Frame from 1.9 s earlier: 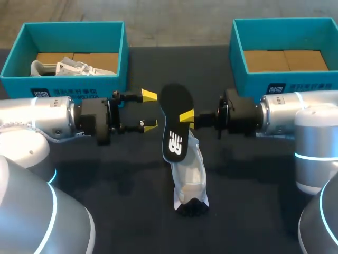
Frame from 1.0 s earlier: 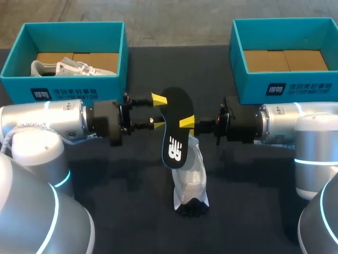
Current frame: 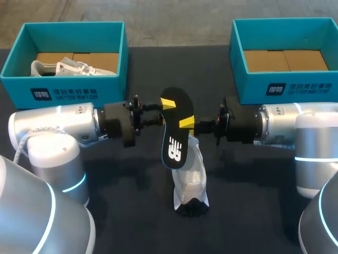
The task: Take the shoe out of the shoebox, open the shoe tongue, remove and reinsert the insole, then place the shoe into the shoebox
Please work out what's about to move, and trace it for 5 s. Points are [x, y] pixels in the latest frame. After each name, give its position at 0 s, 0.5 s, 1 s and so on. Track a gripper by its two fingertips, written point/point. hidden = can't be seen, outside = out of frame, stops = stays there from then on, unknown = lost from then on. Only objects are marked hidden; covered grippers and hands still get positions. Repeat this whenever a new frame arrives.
black insole: [177, 128] [177, 128] [177, 128] [177, 128] [177, 127] [176, 134] [174, 141] [174, 147] [175, 151] [173, 159] [168, 160]
robot's left gripper: [175, 105]/[174, 114] [180, 105]/[179, 113] [181, 109]/[181, 115] [179, 110]/[179, 116] [181, 115]/[181, 117] [183, 116]/[183, 118] [182, 123]/[182, 125] [182, 137]/[182, 138] [186, 139]/[185, 141] [183, 149]/[183, 151] [180, 148]/[180, 150]
robot's right gripper: [179, 126]/[179, 126] [179, 126]/[179, 126] [179, 126]/[179, 126] [179, 126]/[179, 127] [180, 126]/[180, 127] [181, 124]/[182, 137] [194, 127]/[201, 146] [213, 131]/[222, 144] [216, 135]/[223, 141] [233, 151]/[238, 145] [231, 160]/[235, 148]

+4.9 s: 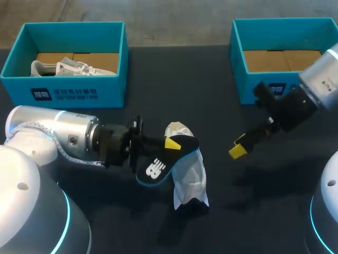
black insole: [168, 159] [167, 163] [166, 167] [167, 171] [172, 178] [172, 178] [172, 177] [175, 176] [180, 176] [183, 177] [184, 175]
robot's left gripper: [180, 150]/[180, 152] [176, 159]/[176, 161] [175, 166]/[175, 168] [176, 168]/[176, 171] [183, 175]/[183, 177] [181, 172]/[181, 174] [180, 174]/[180, 176] [186, 175]/[186, 177] [191, 174]/[191, 177] stops
robot's right gripper: [233, 156]/[237, 147] [233, 176]/[234, 156] [232, 186]/[235, 165] [228, 191]/[228, 163] [227, 195]/[227, 165] [226, 194]/[226, 166] [223, 188]/[222, 161] stops

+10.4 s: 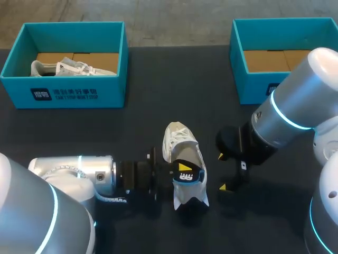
robot's left gripper: [191, 170]/[191, 172] [192, 169]/[192, 171] [192, 171]/[192, 173] [192, 171]/[192, 175] [193, 169]/[193, 179] [194, 170]/[194, 179] [196, 176]/[196, 178] [197, 175]/[197, 177] [195, 172]/[195, 174] [198, 172]/[198, 174] [197, 168]/[198, 178]

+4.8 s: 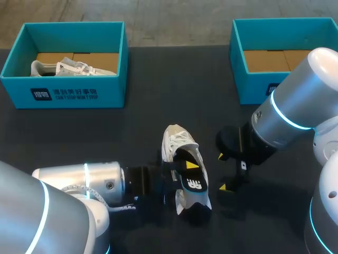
robot's left gripper: [198, 168]/[198, 178] [198, 170]/[198, 178] [198, 174]/[198, 176] [195, 173]/[196, 174] [200, 170]/[200, 178] [201, 176]/[201, 178] [197, 174]/[197, 175] [200, 170]/[200, 178] [199, 173]/[200, 181] [198, 177]/[198, 179] [197, 174]/[197, 176]

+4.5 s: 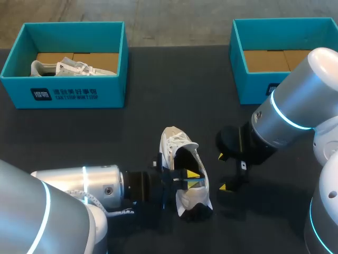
robot's left gripper: [198, 177]/[198, 179] [197, 174]/[197, 176] [200, 169]/[200, 179] [197, 176]/[197, 178] [195, 172]/[196, 174] [199, 172]/[199, 180] [195, 178]/[195, 180] [198, 175]/[198, 179] [198, 170]/[196, 183] [188, 171]/[185, 183] [174, 163]/[169, 175]

